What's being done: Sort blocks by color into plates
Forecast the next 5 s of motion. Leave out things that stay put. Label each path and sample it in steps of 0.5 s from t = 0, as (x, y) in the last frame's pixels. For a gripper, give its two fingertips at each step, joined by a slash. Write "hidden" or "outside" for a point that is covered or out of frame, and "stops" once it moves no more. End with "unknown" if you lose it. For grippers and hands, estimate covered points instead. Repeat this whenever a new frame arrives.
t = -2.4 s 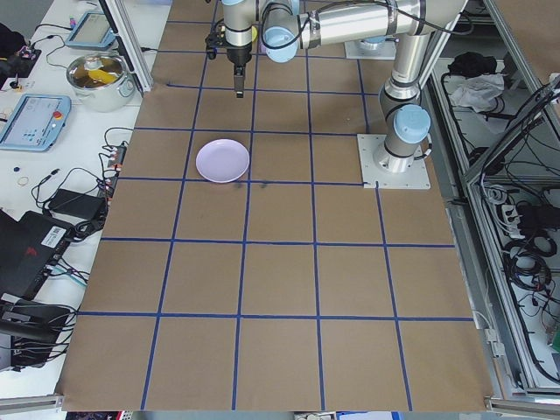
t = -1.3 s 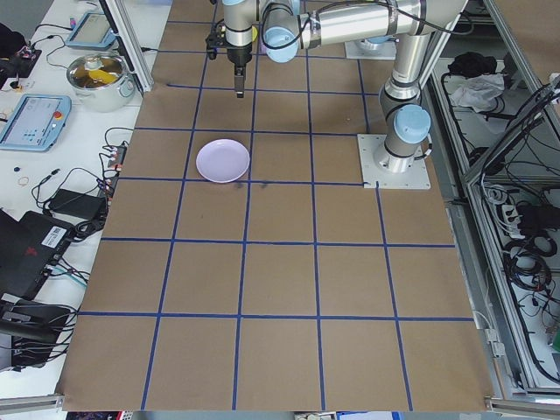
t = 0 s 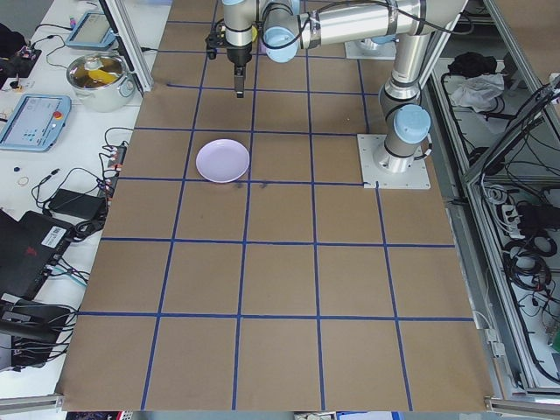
purple block: (267, 45) (267, 45) (267, 45) (268, 50) (271, 63) (274, 77) (276, 88) (276, 97) (277, 106) stops
left gripper: (240, 97)/(240, 92) (240, 97)/(240, 92) (240, 96)/(240, 91) (240, 96)/(240, 91) (239, 97)/(239, 92) (239, 98)/(239, 92) (239, 98)/(239, 93) (240, 99)/(240, 94) (241, 100)/(241, 94) (251, 101)/(251, 95) (261, 103)/(261, 96)
right gripper: (264, 40)/(264, 33) (265, 43)/(265, 37) (265, 46)/(265, 40) (266, 53)/(266, 46) (269, 66)/(269, 60) (272, 80)/(272, 73) (273, 89)/(273, 83) (272, 94)/(272, 87) (271, 98)/(271, 91) outside outside

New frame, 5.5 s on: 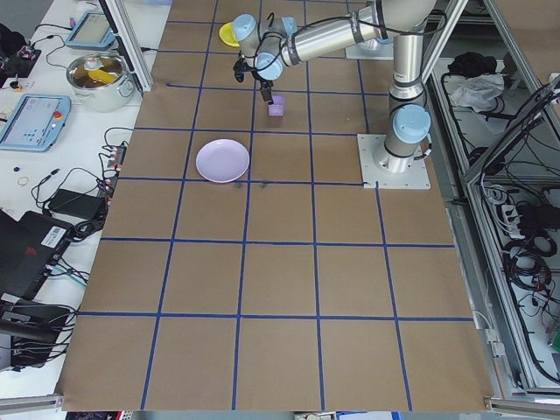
purple block: (277, 106) (277, 106) (277, 106) (275, 104) (270, 101) (252, 120) (233, 140) (218, 156) (214, 159) stops
left gripper: (270, 104)/(270, 97) (272, 106)/(272, 99) (273, 108)/(273, 101) (273, 108)/(273, 101) (267, 105)/(267, 98) (249, 125)/(249, 117) (230, 144)/(231, 136) (215, 157)/(217, 149) (214, 148)/(216, 140) (222, 119)/(223, 113) (234, 85)/(234, 79)

